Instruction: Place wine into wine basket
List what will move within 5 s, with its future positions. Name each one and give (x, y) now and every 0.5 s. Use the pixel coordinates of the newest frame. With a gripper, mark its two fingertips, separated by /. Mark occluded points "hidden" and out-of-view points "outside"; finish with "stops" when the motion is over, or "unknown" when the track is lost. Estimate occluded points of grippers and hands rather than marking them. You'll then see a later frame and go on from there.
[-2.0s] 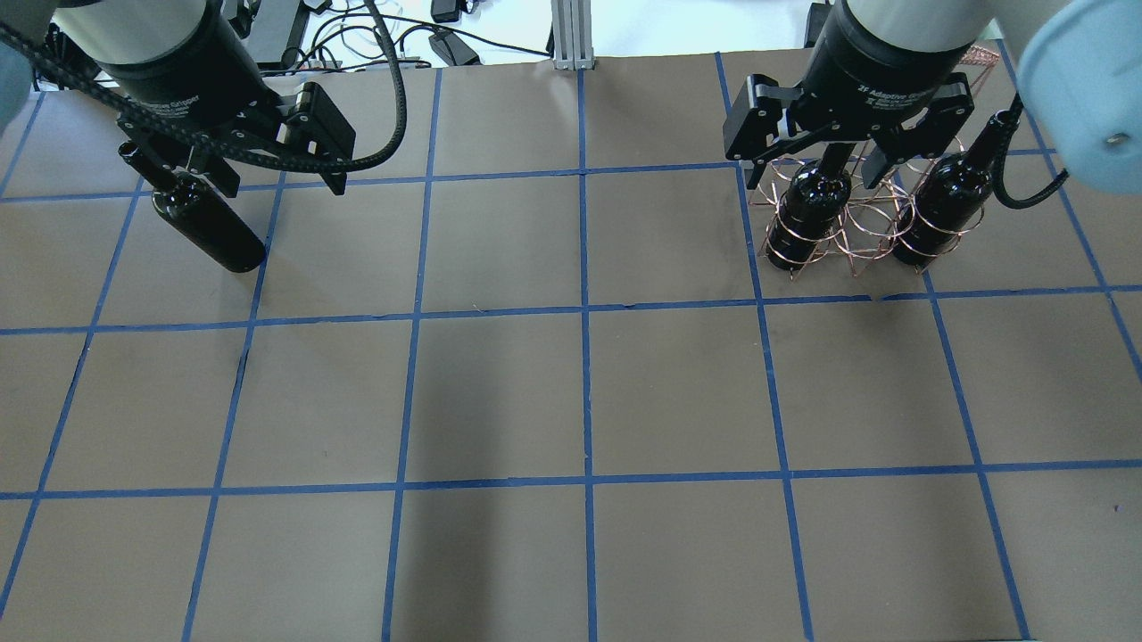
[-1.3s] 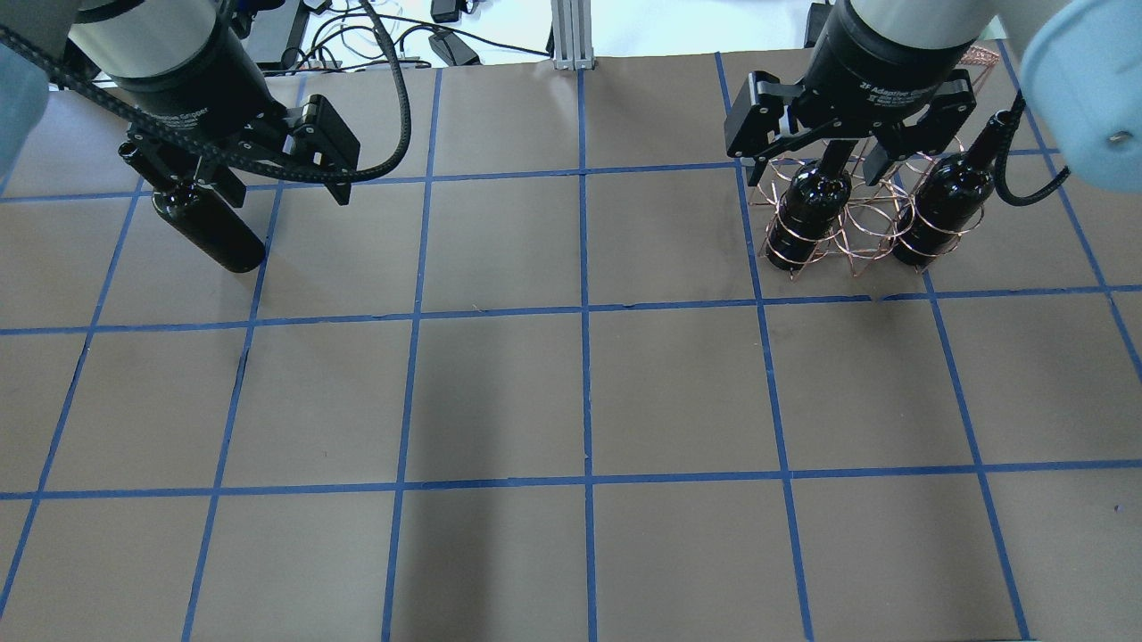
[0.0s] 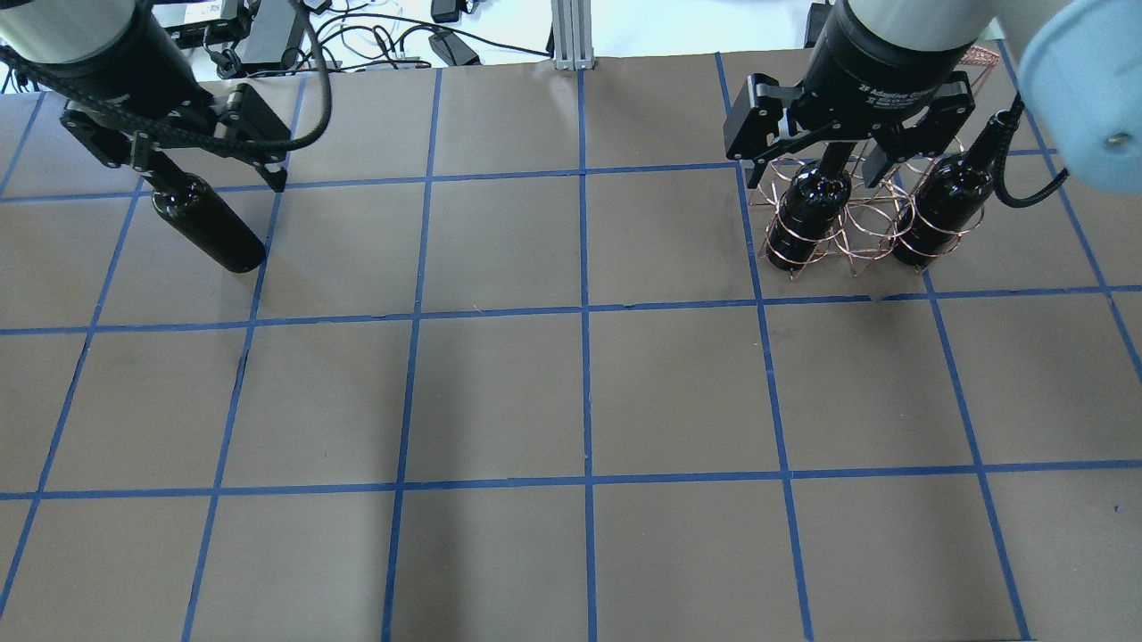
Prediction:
dark wine bottle: (202, 214) (202, 214) (202, 214) (202, 214) (202, 214) (202, 214) (202, 214) (218, 202) (304, 193) (439, 239) (521, 300)
robot's left gripper: (189, 187)/(283, 184) (78, 154)/(161, 157) (88, 145)/(161, 145) (106, 155)/(171, 155) (129, 168)/(177, 168) (138, 176)/(172, 176) (143, 182)/(168, 182) (149, 171)/(172, 172) (248, 150)/(274, 149) (396, 200)/(422, 199) (496, 272)/(523, 272)

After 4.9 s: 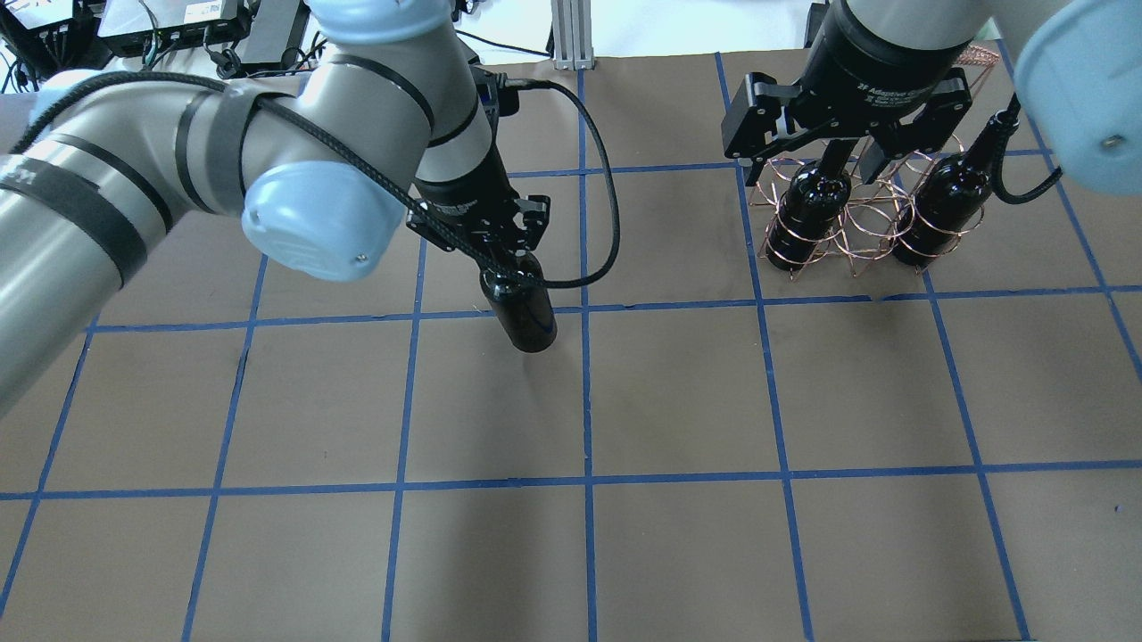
dark wine bottle: (517, 296) (543, 324) (546, 336) (546, 347) stops
robot's left gripper: (489, 265)/(517, 265) (516, 297)/(543, 298) (517, 307)/(545, 309) (516, 320)/(544, 321) (501, 307)/(563, 310) (442, 219)/(532, 216) (273, 161)/(364, 153) (178, 171)/(272, 168) (156, 182)/(254, 180) (144, 181)/(244, 179) (143, 185)/(243, 183)
robot's right gripper: (752, 175)/(861, 173) (754, 176)/(862, 173) (754, 176)/(862, 173) (753, 177)/(862, 173) (753, 176)/(862, 173) (749, 178)/(857, 174) (735, 187)/(843, 183) (556, 213)/(654, 216) (484, 276)/(573, 278) (495, 303)/(580, 304) (504, 298)/(571, 299)

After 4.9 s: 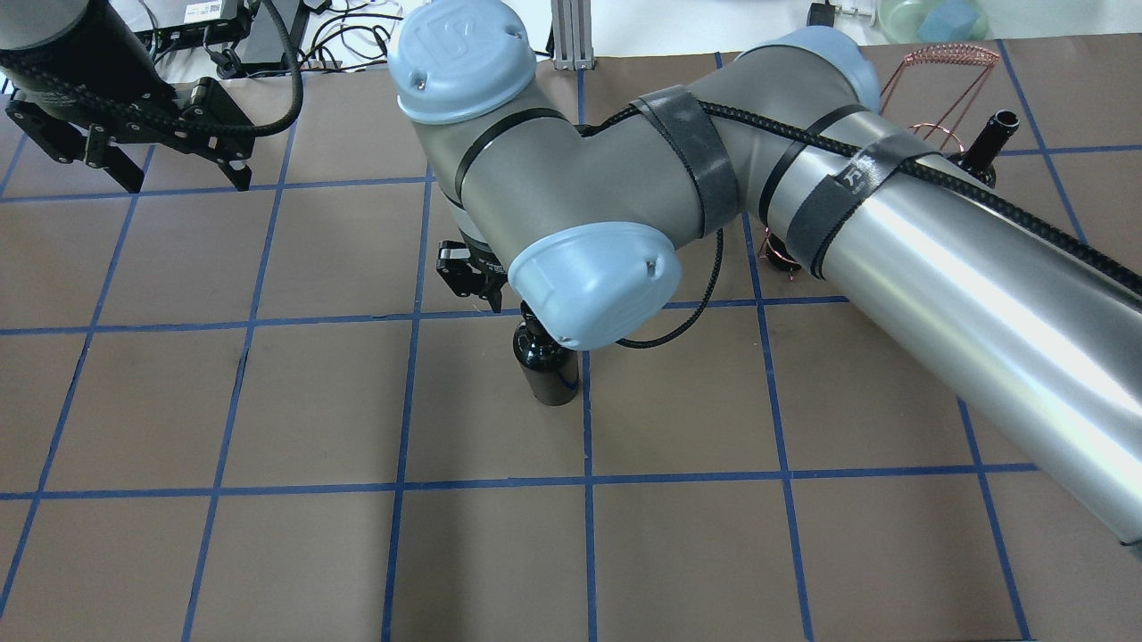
dark wine bottle: (546, 353) (546, 353) (546, 353) (546, 353) (546, 353) (591, 342) (684, 318) (777, 295) (913, 258) (957, 205) (929, 148)
robot's right gripper: (501, 299)/(574, 300) (510, 296)/(567, 297) (514, 298)/(565, 299) (521, 305)/(565, 306) (524, 307)/(560, 307) (527, 305)/(556, 305) (573, 267)/(605, 267) (750, 233)/(785, 229) (958, 196)/(992, 189) (1016, 129)/(1051, 121) (987, 67)/(1019, 60)

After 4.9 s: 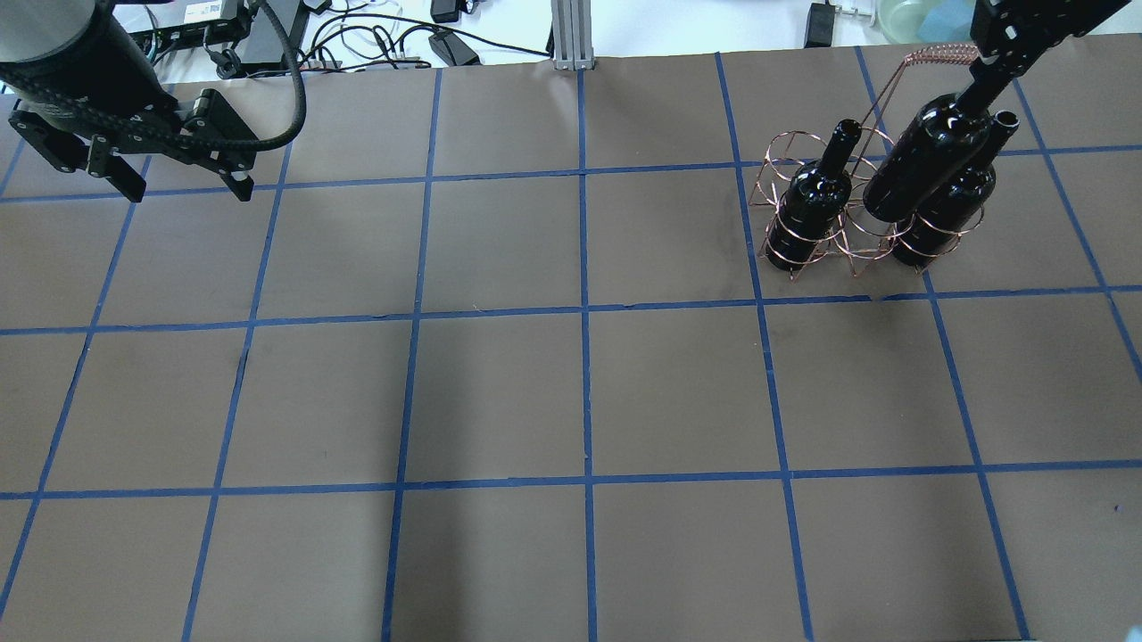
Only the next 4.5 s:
dark wine bottle: (931, 148) (916, 150) (906, 162) (898, 176) (892, 187) (890, 191) (887, 198) stops
robot's left gripper: (144, 194)/(244, 192) (144, 194)/(245, 192) (145, 194)/(245, 192) (147, 195)/(247, 193) (147, 195)/(247, 194) (147, 195)/(247, 194) (147, 195)/(247, 194) (151, 196)/(252, 195) (164, 192)/(265, 193) (196, 194)/(298, 199)
robot's right gripper: (990, 70)/(1023, 63) (971, 66)/(1002, 60) (966, 70)/(996, 64) (947, 92)/(976, 86) (937, 110)/(965, 105) (936, 111)/(967, 105) (926, 96)/(998, 81) (895, 95)/(984, 81) (843, 160)/(928, 149) (838, 155)/(937, 141)

